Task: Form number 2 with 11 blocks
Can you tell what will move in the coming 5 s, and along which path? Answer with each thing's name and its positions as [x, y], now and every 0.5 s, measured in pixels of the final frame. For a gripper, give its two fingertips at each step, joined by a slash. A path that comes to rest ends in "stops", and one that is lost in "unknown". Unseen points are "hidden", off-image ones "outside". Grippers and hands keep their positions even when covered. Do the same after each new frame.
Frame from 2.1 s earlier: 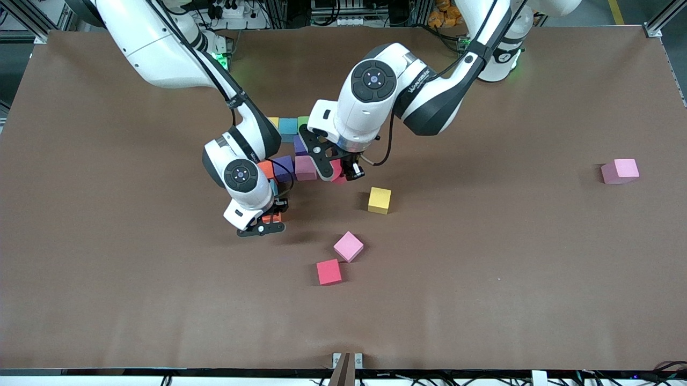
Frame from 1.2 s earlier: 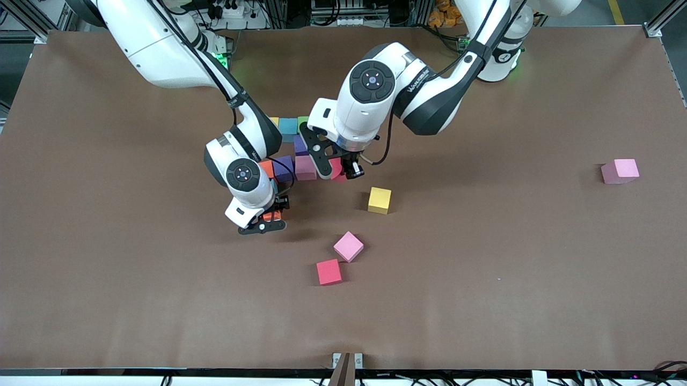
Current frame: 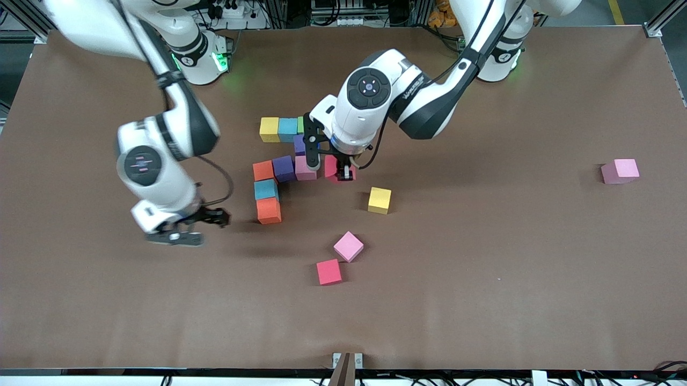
crimson block: [336, 168] [314, 191] [292, 197] [296, 200] [299, 203] [294, 204] [292, 206] [289, 208] stops
robot's left gripper: [336, 158]/[338, 174] [314, 180]/[315, 195] [290, 186]/[291, 200] [295, 190]/[297, 204] [298, 194]/[299, 207] [293, 195]/[294, 208] [290, 197]/[292, 211] [288, 199]/[290, 213] stops
robot's right gripper: [190, 222]/[223, 224] [119, 214]/[153, 218] [68, 186]/[105, 189] [23, 169]/[67, 171] [15, 166]/[60, 169] [8, 166]/[54, 169] [13, 168]/[59, 171] [14, 170]/[59, 173] [17, 172]/[62, 175] stops

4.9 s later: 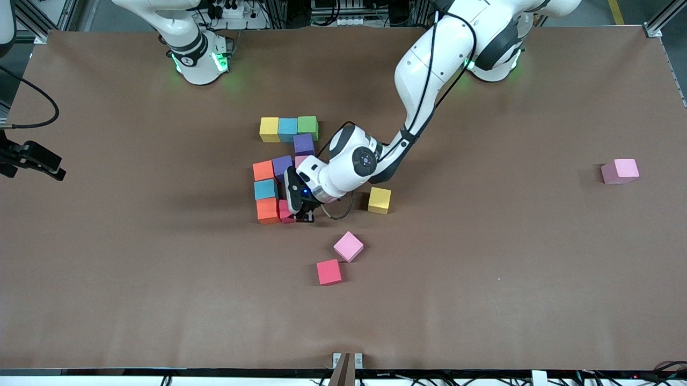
robot's left gripper: [288, 202]/[290, 216] [288, 203]/[290, 216] [287, 203]/[289, 216] [287, 203]/[289, 216] [286, 203]/[289, 217] [289, 195]/[294, 220] [289, 194]/[293, 221] [284, 189]/[288, 215] [284, 189]/[287, 215] [281, 190]/[285, 217] [275, 184]/[277, 213]
robot's right gripper: [17, 174]/[62, 177] [17, 175]/[62, 178] [9, 175]/[54, 178] [5, 174]/[51, 177] [1, 173]/[48, 177] [8, 171]/[53, 174] [11, 168]/[55, 171] outside/[42, 158] [2, 153]/[46, 157] stops

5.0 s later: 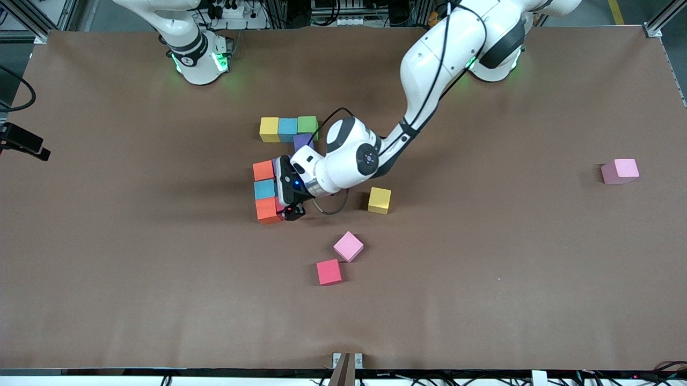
robot's left gripper: [275, 184]/[277, 213] [298, 206]/[303, 237] [326, 228]/[334, 257] [331, 233]/[344, 260] [335, 236]/[349, 262] [337, 236]/[351, 263] [338, 235]/[352, 261] [340, 235]/[353, 261] [341, 239]/[352, 261] [341, 242]/[349, 258] [329, 223]/[335, 240]
robot's right gripper: [3, 153]/[47, 157] [4, 153]/[48, 157] [5, 154]/[48, 157] [2, 155]/[46, 159] [4, 153]/[47, 157] [6, 154]/[49, 158] [9, 156]/[52, 160] [9, 157]/[51, 160] [11, 161]/[54, 165] stops

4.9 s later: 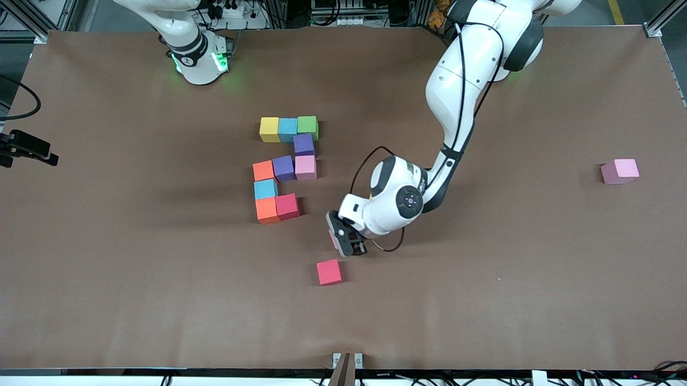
light pink block: [341, 236] hidden [311, 206] stops
robot's left gripper: [333, 229]/[340, 246] [313, 206]/[317, 223] [305, 197]/[308, 214] stops

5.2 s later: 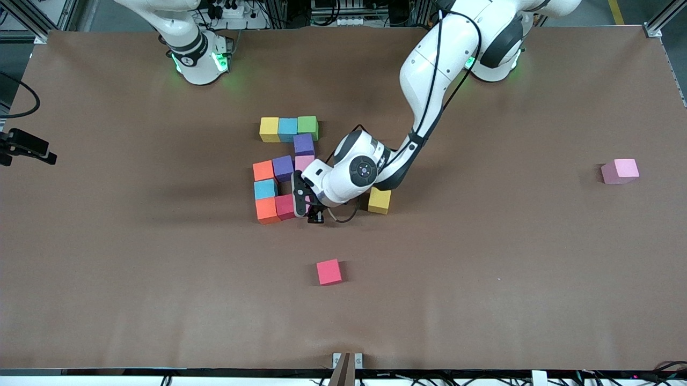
robot's left gripper: [302, 199]/[304, 215] [302, 198]/[304, 215] [304, 194]/[306, 219] [303, 192]/[306, 219] [297, 188]/[299, 215] [306, 179]/[308, 208] [338, 182]/[340, 214] [372, 188]/[386, 222] [394, 183]/[426, 208] [418, 151]/[457, 170] [453, 138]/[494, 153]
robot's right gripper: [13, 162]/[54, 161] [13, 162]/[55, 161] [13, 162]/[54, 161] [13, 162]/[54, 161] [13, 162]/[54, 161] [9, 161]/[50, 161] [9, 161]/[50, 161] [8, 158]/[49, 157] [22, 154]/[63, 151] [27, 166]/[71, 161] [37, 165]/[80, 158]

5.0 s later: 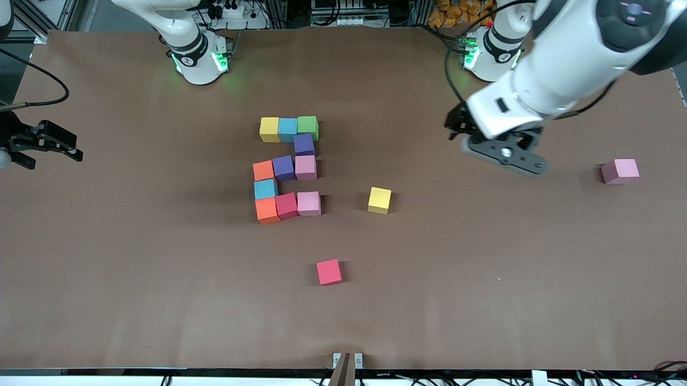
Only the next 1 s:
robot's left gripper: [452, 138]/[494, 153] [484, 143]/[525, 154] [552, 150]/[597, 156]

